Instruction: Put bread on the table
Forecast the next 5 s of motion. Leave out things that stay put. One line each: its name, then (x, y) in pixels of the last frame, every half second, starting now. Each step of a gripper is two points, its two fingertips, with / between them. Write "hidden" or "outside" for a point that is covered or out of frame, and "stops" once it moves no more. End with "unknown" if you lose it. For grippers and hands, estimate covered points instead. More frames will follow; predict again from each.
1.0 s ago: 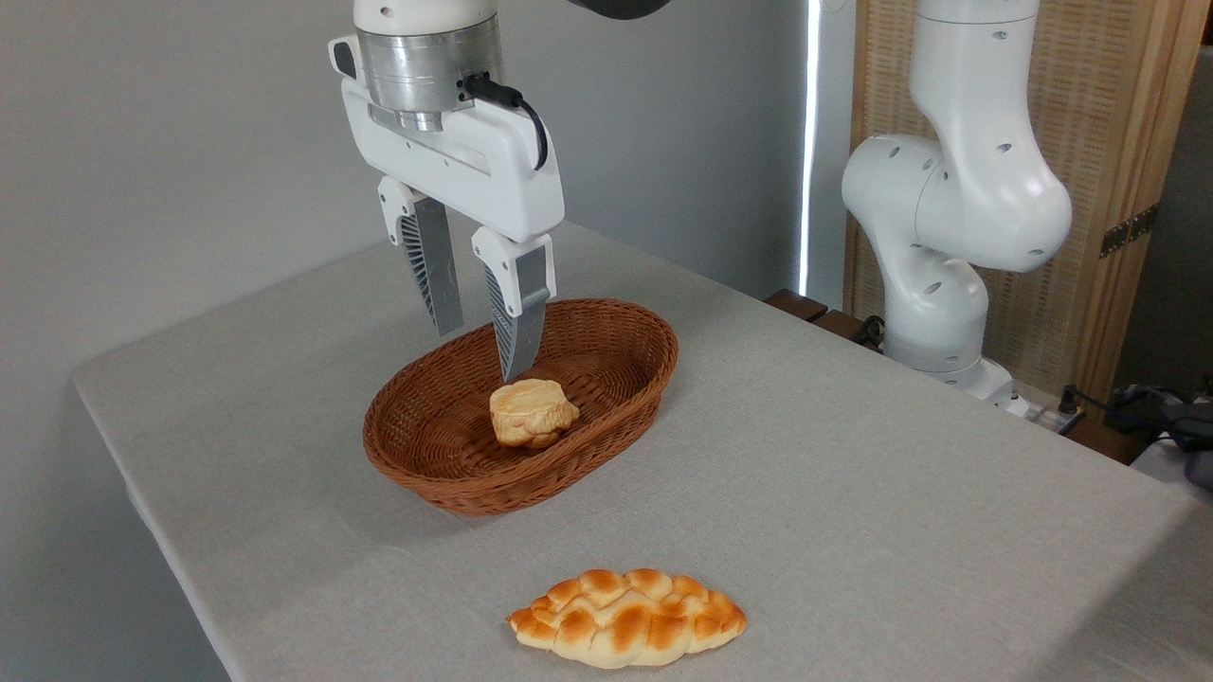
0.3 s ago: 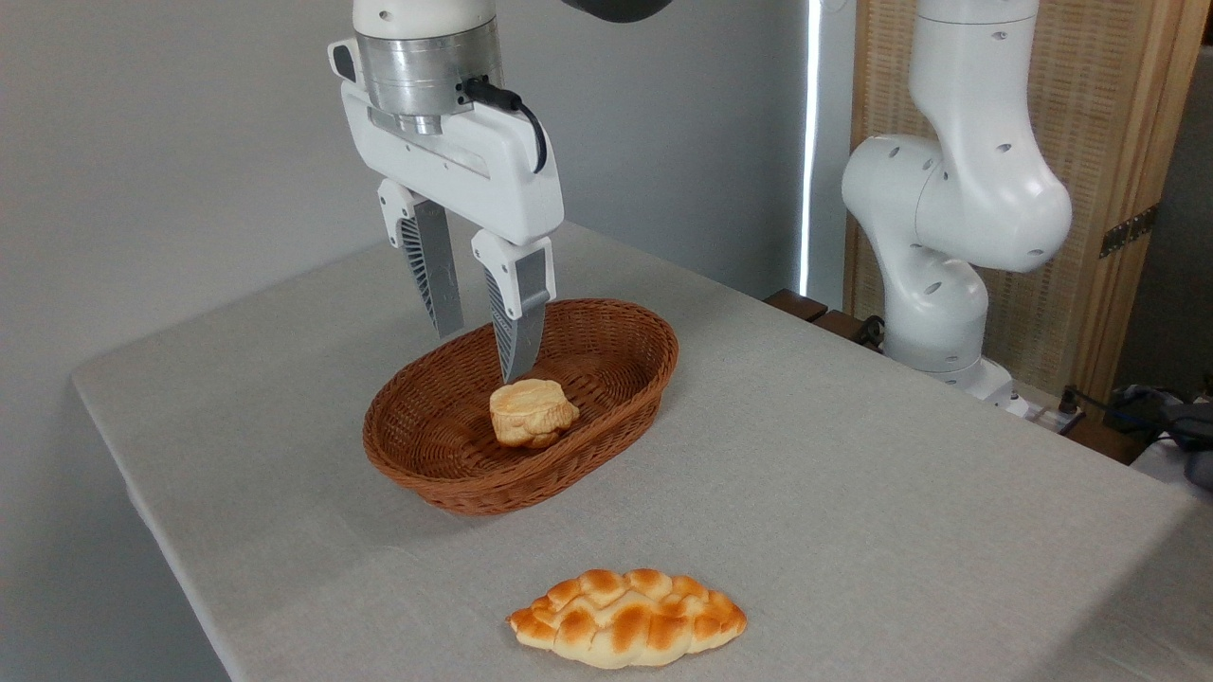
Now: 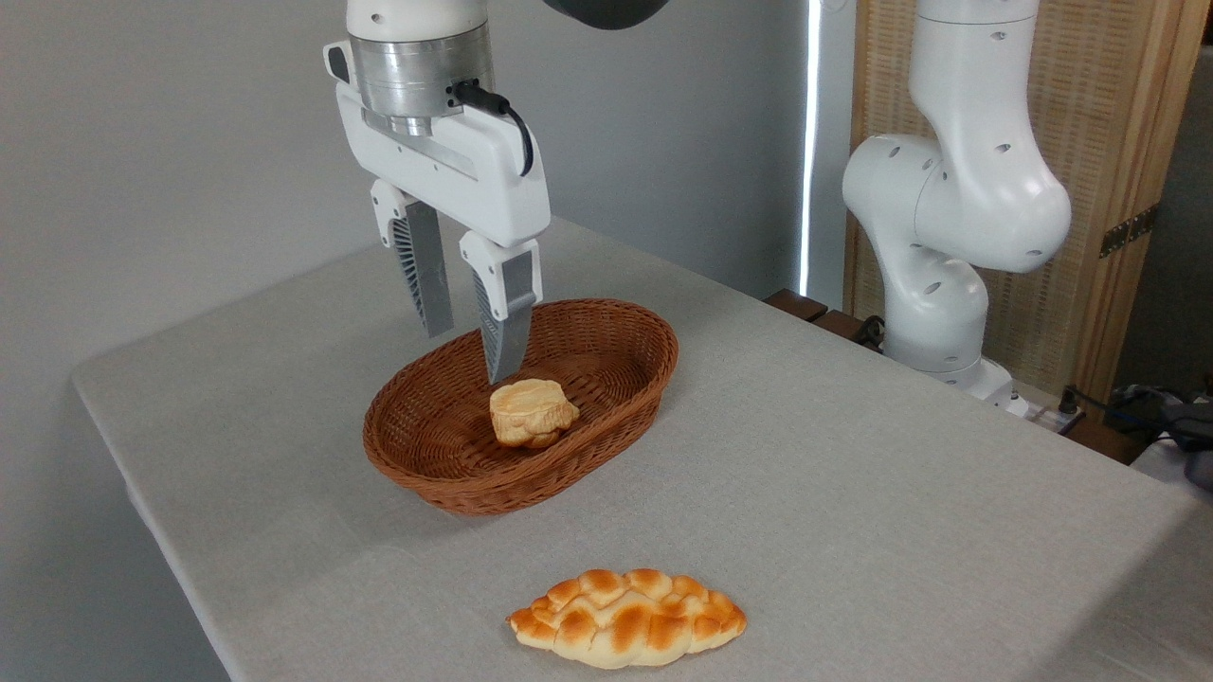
golden muffin-shaped bread: (533, 413) (533, 413) (533, 413) (533, 413) (533, 413) (533, 413) (533, 415) (543, 398) (593, 389) (652, 384) (705, 394)
robot gripper: (438, 335)/(500, 383) (451, 345)/(499, 389) (482, 365)/(517, 407) (506, 390)/(533, 432) (509, 396)/(532, 435) (514, 405)/(528, 430) (517, 410)/(527, 427) (530, 397)/(539, 411) (579, 390)/(593, 403) (638, 385)/(656, 398) (683, 379)/(713, 394)

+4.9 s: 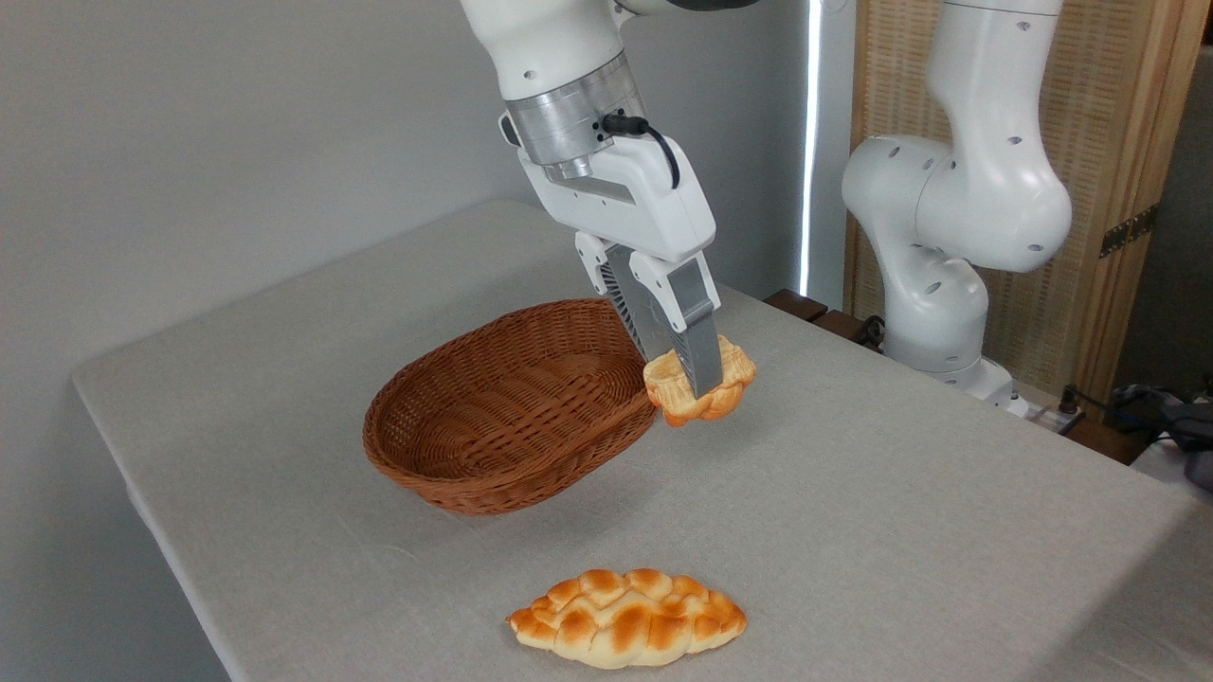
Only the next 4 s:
golden muffin-shaped bread: (699, 379) (725, 456) (887, 558) (983, 577) (981, 556) stops
robot gripper: (684, 381)/(707, 394) (679, 370)/(735, 395) (674, 364)/(747, 396) (660, 358)/(732, 393) (577, 350)/(650, 389) (481, 338)/(553, 383) (452, 328)/(520, 376) (454, 323)/(522, 370) (455, 318)/(523, 366)

